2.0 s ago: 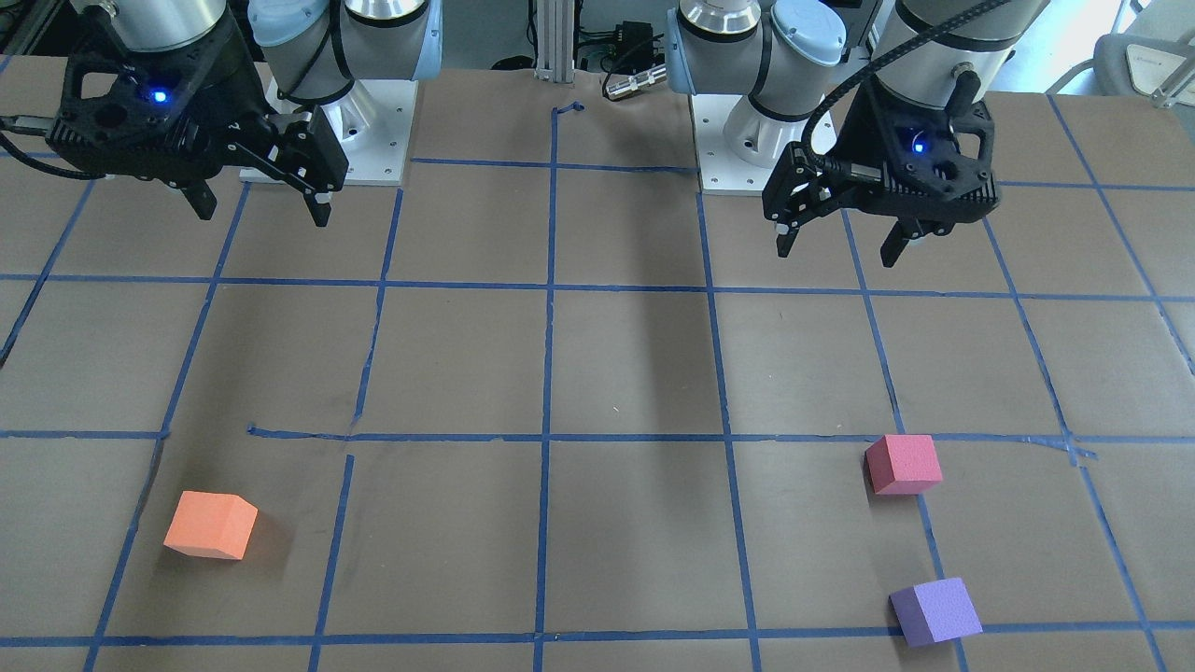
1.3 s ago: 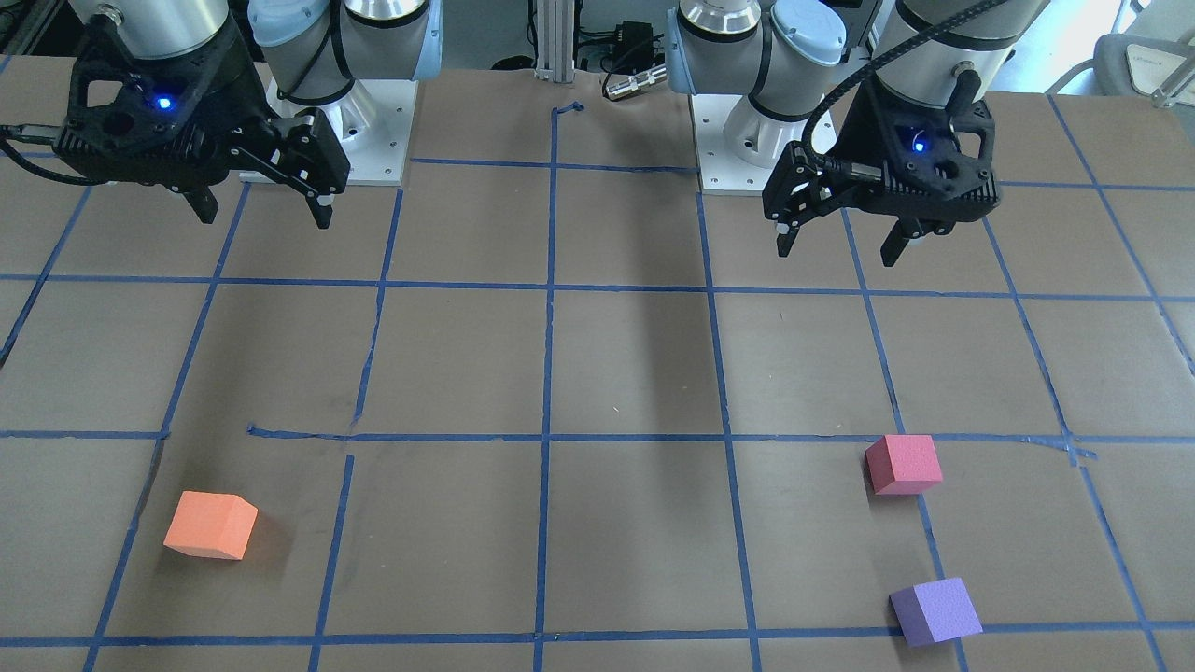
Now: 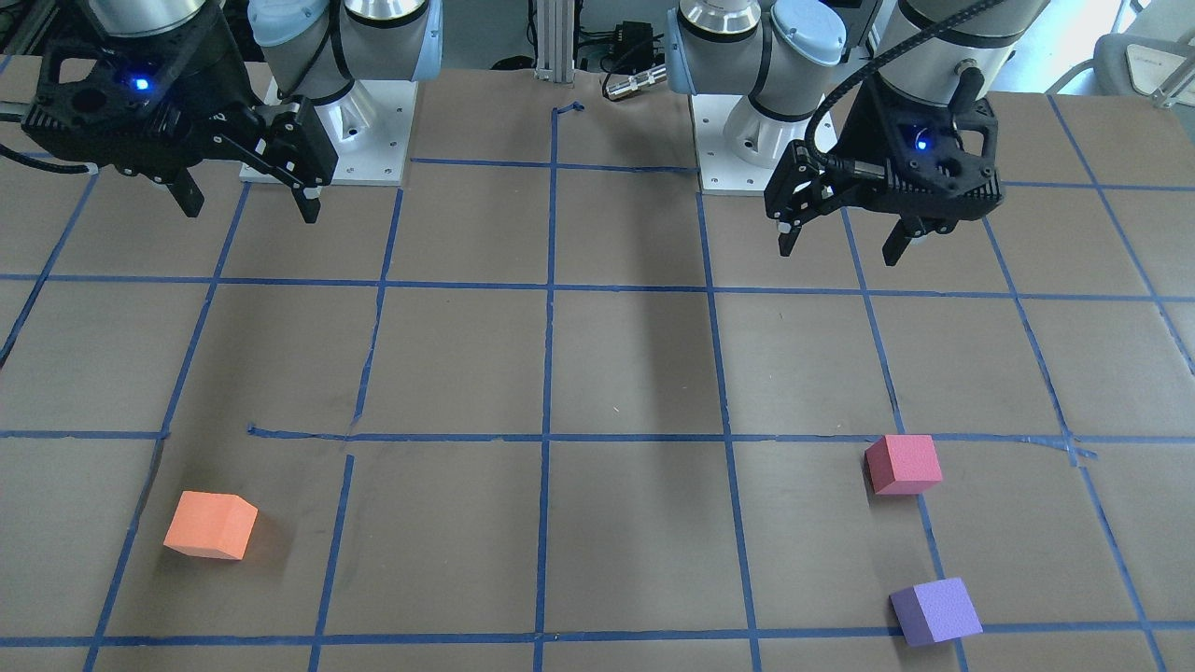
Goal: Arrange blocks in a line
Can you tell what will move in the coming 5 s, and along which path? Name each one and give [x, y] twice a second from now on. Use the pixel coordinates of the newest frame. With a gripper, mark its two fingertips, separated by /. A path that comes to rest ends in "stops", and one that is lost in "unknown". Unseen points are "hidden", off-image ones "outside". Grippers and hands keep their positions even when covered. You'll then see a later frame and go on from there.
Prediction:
robot's right gripper: [311, 217]/[203, 211] [316, 245]/[212, 238] [291, 297]/[182, 289] [297, 315]/[195, 306] [300, 315]/[200, 306] [304, 314]/[205, 305] [326, 308]/[227, 302] [330, 347]/[231, 341] [335, 413]/[233, 409] [341, 473]/[241, 470] [316, 408]/[212, 404]

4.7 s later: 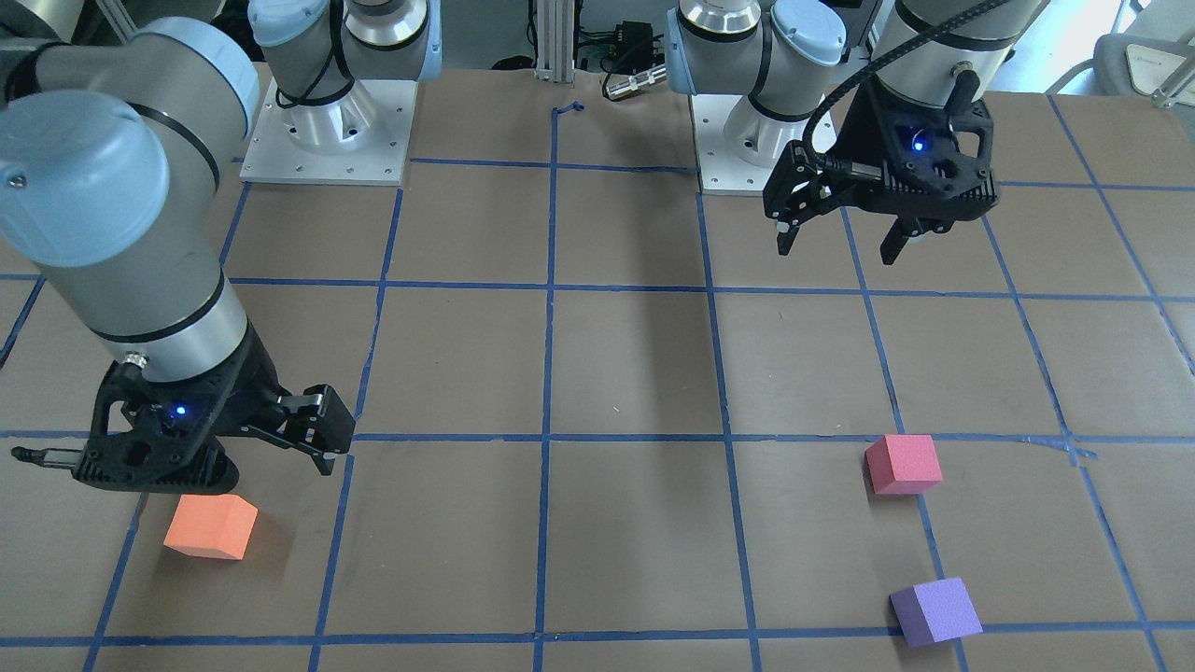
robot's right gripper: [325, 461]/[222, 457] [318, 342]/[214, 337] [329, 254]/[226, 261] [325, 214]/[219, 217] [296, 205]/[186, 201] [298, 205]/[188, 201] [299, 209]/[190, 205] [303, 215]/[196, 211] [306, 221]/[199, 218] [302, 232]/[195, 227] [293, 239]/[184, 233]

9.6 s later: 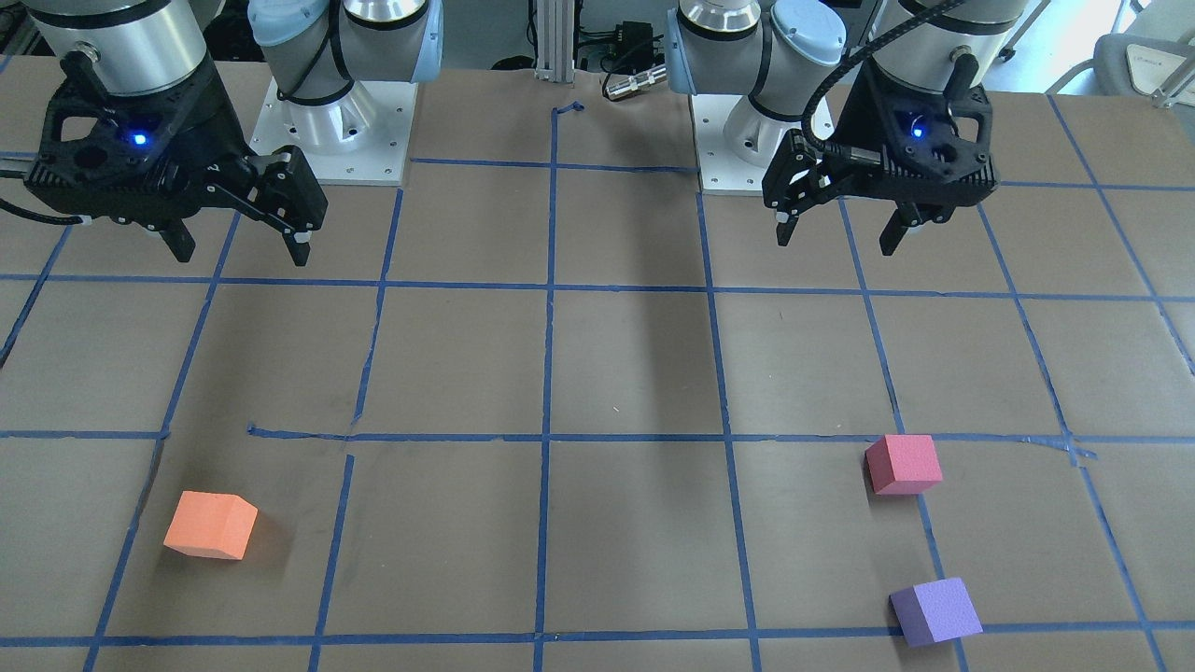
robot's right gripper: [300, 258]/[193, 254] [301, 258]/[195, 254] [301, 258]/[195, 254] [302, 258]/[195, 254] [301, 258]/[194, 254] [301, 258]/[195, 255] [274, 294]/[165, 290] [192, 386]/[83, 381] [196, 497]/[97, 498] [210, 527]/[123, 526] [232, 519]/[153, 517]

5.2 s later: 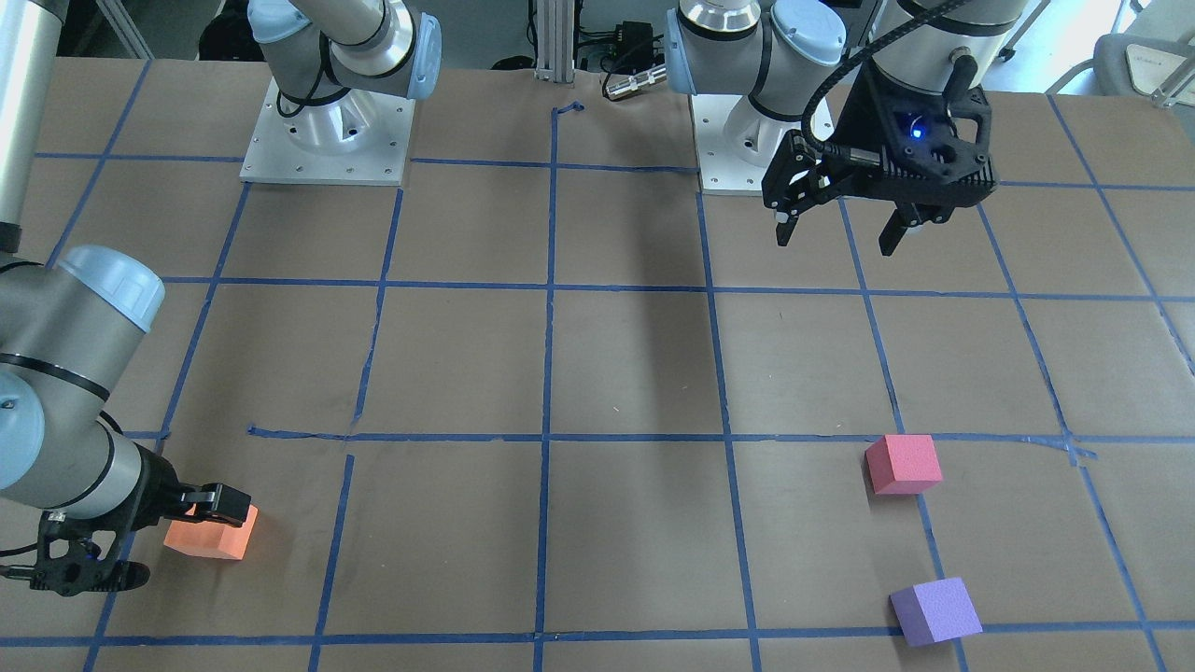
orange block: [211, 525] [211, 525] [211, 525] [212, 526] [238, 537] [276, 552] [433, 544] [493, 543] [539, 542] [568, 542] [568, 543]
robot's right gripper: [236, 518]/[158, 516] [242, 521]/[170, 519] [240, 526]/[175, 525] [232, 529]/[186, 528] [229, 532]/[183, 531] [296, 547]/[246, 550] [451, 536]/[403, 536] [566, 548]/[518, 550] [586, 545]/[541, 547] [591, 542]/[546, 544] [600, 539]/[535, 542]

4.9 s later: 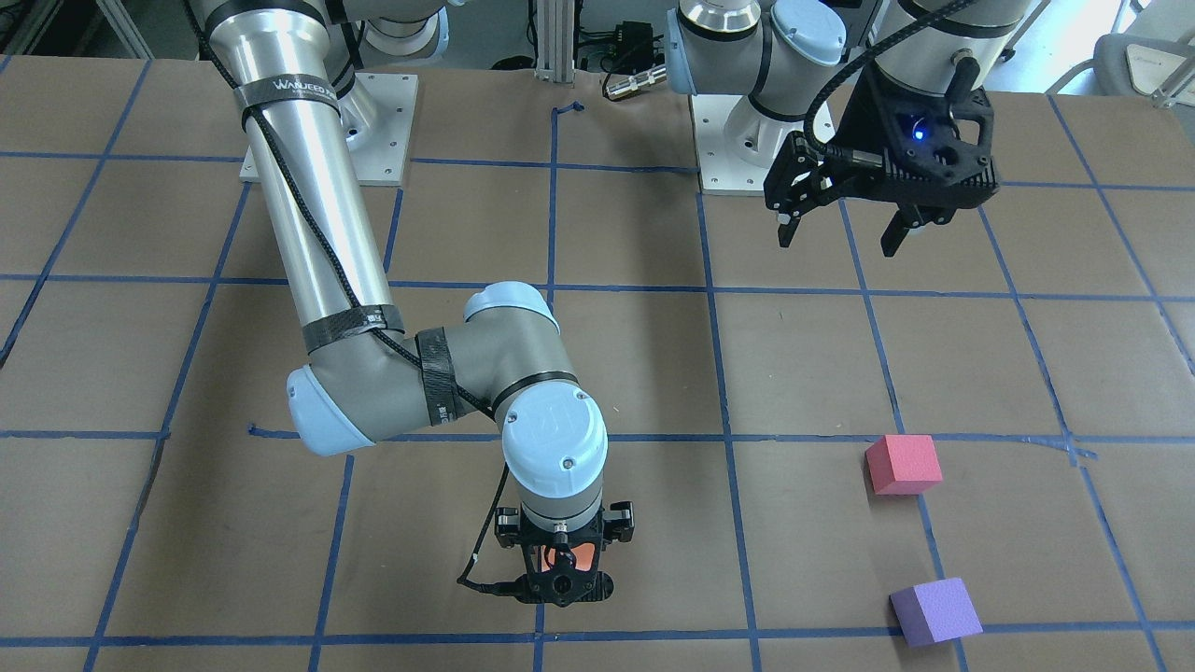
orange block: [568, 543] [568, 543] [568, 543] [568, 543] [568, 543] [568, 543] [568, 543] [568, 544] [568, 546] [574, 547] [659, 553]
robot's left gripper: [880, 251]/[786, 243] [880, 250]/[786, 242] [883, 265]/[788, 258] [821, 341]/[730, 334] [706, 435]/[620, 433] [634, 510]/[551, 511] [619, 540]/[541, 541] [612, 546]/[537, 548] [606, 550]/[533, 551] [589, 561]/[544, 562] [618, 567]/[573, 569]
robot's right gripper: [594, 540]/[541, 543] [595, 539]/[519, 540] [511, 494]/[422, 493] [373, 382]/[281, 383] [304, 315]/[201, 314] [296, 288]/[190, 286] stops

